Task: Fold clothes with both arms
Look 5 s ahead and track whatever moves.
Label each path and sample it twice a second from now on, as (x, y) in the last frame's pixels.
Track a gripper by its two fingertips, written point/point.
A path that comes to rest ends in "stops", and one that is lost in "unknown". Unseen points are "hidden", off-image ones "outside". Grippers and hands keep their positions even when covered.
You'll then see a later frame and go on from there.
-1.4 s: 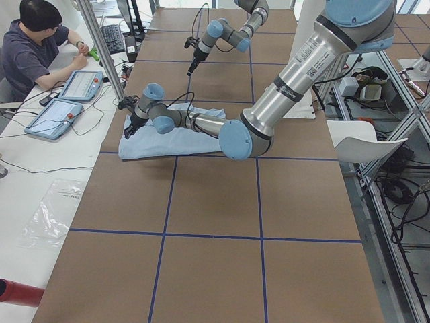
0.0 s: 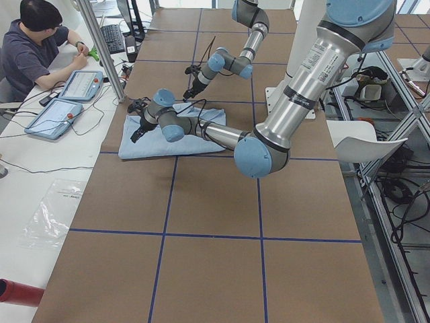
light blue shirt: (171, 133) (171, 133) (171, 133) (171, 133) (172, 133) (177, 126) (185, 117) (191, 109) stops
robot's right gripper: (185, 102)/(192, 99) (187, 104)/(193, 100) (187, 105)/(192, 102) (189, 105)/(189, 105) (189, 103)/(189, 103) (199, 90)/(199, 90) (208, 82)/(208, 81) (205, 80)/(208, 74) (198, 91)/(201, 81) (197, 102)/(199, 90) (199, 106)/(201, 93)

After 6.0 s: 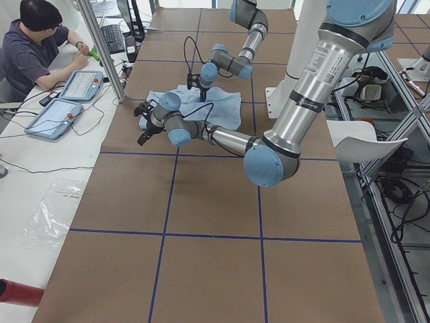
robot's left gripper: (141, 144)/(153, 134) (141, 144)/(153, 134) (143, 143)/(155, 132) (169, 135)/(176, 121) (209, 130)/(212, 115) (225, 132)/(227, 118) (228, 132)/(229, 120) (234, 129)/(235, 118) (235, 131)/(237, 120) (236, 127)/(236, 125) (236, 125)/(236, 125)
robot's right gripper: (202, 97)/(203, 83) (204, 80)/(203, 66) (204, 66)/(203, 53) (207, 64)/(207, 56) (211, 69)/(214, 63) (213, 71)/(217, 66) (214, 72)/(217, 67) (214, 72)/(217, 67) (214, 72)/(217, 67) (214, 73)/(218, 68) (218, 76)/(223, 72)

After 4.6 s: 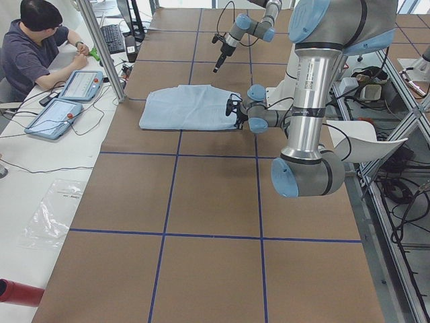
robot's left gripper: (236, 126)/(236, 126) (236, 125)/(236, 124) (236, 124)/(236, 124) (236, 123)/(236, 123) (236, 122)/(236, 122) (236, 122)/(236, 122) (236, 122)/(236, 121) (237, 119)/(237, 119) (243, 104)/(243, 104) (249, 84)/(249, 84) (233, 86)/(233, 85)
robot's right gripper: (215, 73)/(218, 68) (220, 78)/(226, 75) (230, 87)/(236, 85) (233, 95)/(239, 93) (236, 99)/(242, 97) (236, 100)/(243, 98) (237, 100)/(240, 100) (235, 98)/(235, 98) (235, 84)/(235, 84) (239, 65)/(239, 65) (227, 63)/(227, 63)

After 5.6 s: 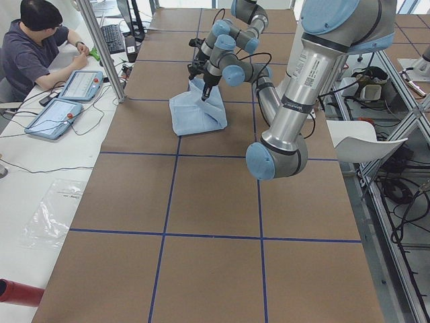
robot's left gripper: (204, 100)/(204, 100) (186, 113)/(186, 113) (173, 121)/(173, 121) (169, 126)/(169, 125) (165, 128)/(170, 118) (165, 128)/(171, 117) (165, 127)/(171, 115) (165, 126)/(171, 115) (165, 126)/(172, 115) (169, 125)/(176, 114) (164, 132)/(174, 121)
robot's right gripper: (192, 79)/(192, 79) (175, 88)/(175, 88) (172, 92)/(172, 92) (171, 94)/(172, 94) (168, 92)/(176, 88) (183, 84)/(191, 78) (197, 90)/(203, 84) (203, 94)/(208, 87) (203, 94)/(209, 87) (195, 81)/(200, 74) (189, 52)/(190, 44)

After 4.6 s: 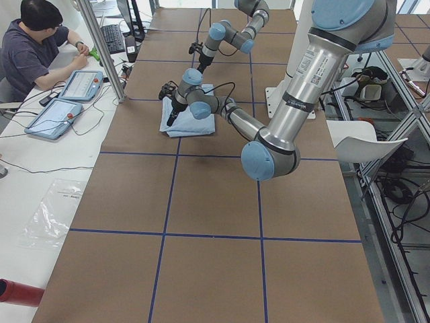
robot's left gripper: (170, 126)/(177, 114) (159, 138)/(172, 128) (158, 183)/(174, 169) (162, 226)/(175, 206) (180, 241)/(192, 219) (185, 242)/(195, 218) (185, 241)/(194, 217) (187, 243)/(196, 219) (188, 244)/(197, 220) stops
robot's right gripper: (192, 74)/(197, 66) (189, 44)/(190, 35) (199, 20)/(197, 12) (214, 11)/(214, 5) (217, 6)/outside stops

